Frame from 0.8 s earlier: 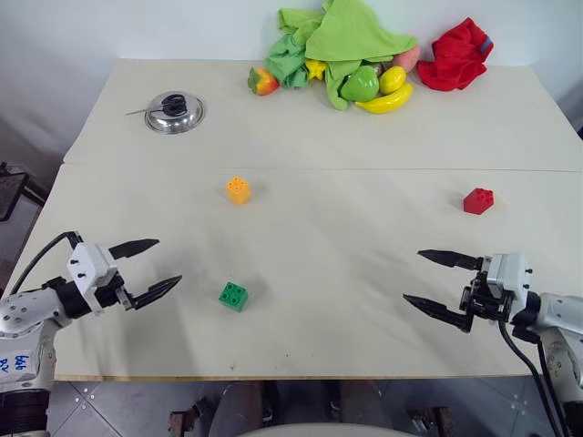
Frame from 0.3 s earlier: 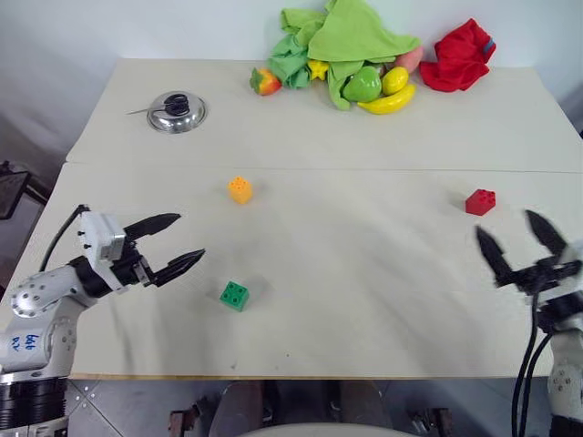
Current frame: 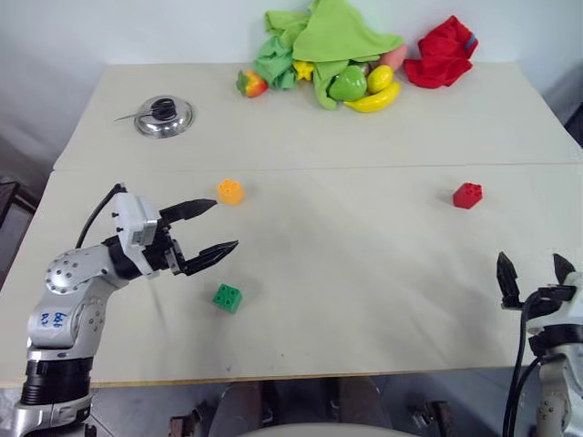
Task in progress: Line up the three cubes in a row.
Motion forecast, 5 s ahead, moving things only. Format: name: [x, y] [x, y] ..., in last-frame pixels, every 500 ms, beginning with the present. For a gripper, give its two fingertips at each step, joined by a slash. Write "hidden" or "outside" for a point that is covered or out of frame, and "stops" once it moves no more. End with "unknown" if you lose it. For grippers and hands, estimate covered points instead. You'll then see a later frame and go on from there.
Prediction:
red cube: [467, 196] [473, 197] [471, 195] [434, 217] [394, 235] [379, 242] [382, 244] [383, 245] [383, 245] [383, 245] [391, 247]
green cube: [228, 299] [230, 297] [228, 298] [228, 298] [229, 297] [230, 296] [232, 295] [233, 295] [233, 295] [238, 295] [322, 234]
orange cube: [230, 192] [234, 191] [231, 190] [230, 190] [231, 190] [232, 189] [236, 189] [239, 188] [236, 189] [239, 188] [245, 188]
left gripper: [218, 201]/[239, 241] [240, 199]/[260, 238] [249, 199]/[268, 240] [245, 202]/[264, 242] [239, 205]/[258, 244] [216, 208]/[239, 244] [162, 245]/[187, 276] [141, 272]/[158, 311] [220, 274]/[217, 324] [242, 284]/[242, 308] [323, 221]/[326, 247]
right gripper: [554, 253]/[501, 251] [515, 204]/[476, 207] [483, 192]/[457, 198] [438, 208]/[421, 227] [395, 224]/[385, 249] [380, 214]/[379, 249] [399, 223]/[397, 268] [398, 254]/[398, 308] [403, 258]/[404, 310] [409, 265]/[409, 317] [441, 243]/[427, 292]

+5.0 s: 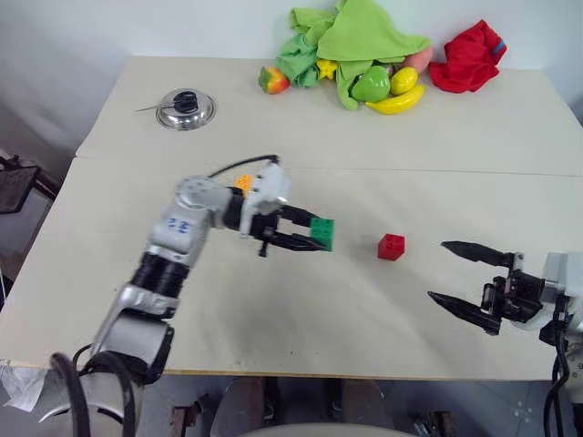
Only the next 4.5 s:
orange cube: [245, 188] [245, 188] [243, 187] [241, 188] [242, 188] [243, 188] [240, 188] [248, 215] [257, 227] [266, 239]
left gripper: [323, 221]/[326, 247] [330, 228]/[333, 249] [325, 220]/[325, 249] [236, 213]/[251, 247] [180, 206]/[209, 234] [194, 190]/[226, 211] [230, 178]/[254, 193] [250, 208]/[255, 225] [252, 211]/[255, 238] [255, 214]/[254, 251]
right gripper: [441, 243]/[427, 292] [455, 252]/[438, 299] [461, 254]/[443, 300] [441, 234]/[422, 278] [425, 222]/[405, 263] [421, 222]/[401, 263] [420, 226]/[397, 265] [425, 235]/[403, 275] [427, 240]/[406, 282] [429, 246]/[410, 289]

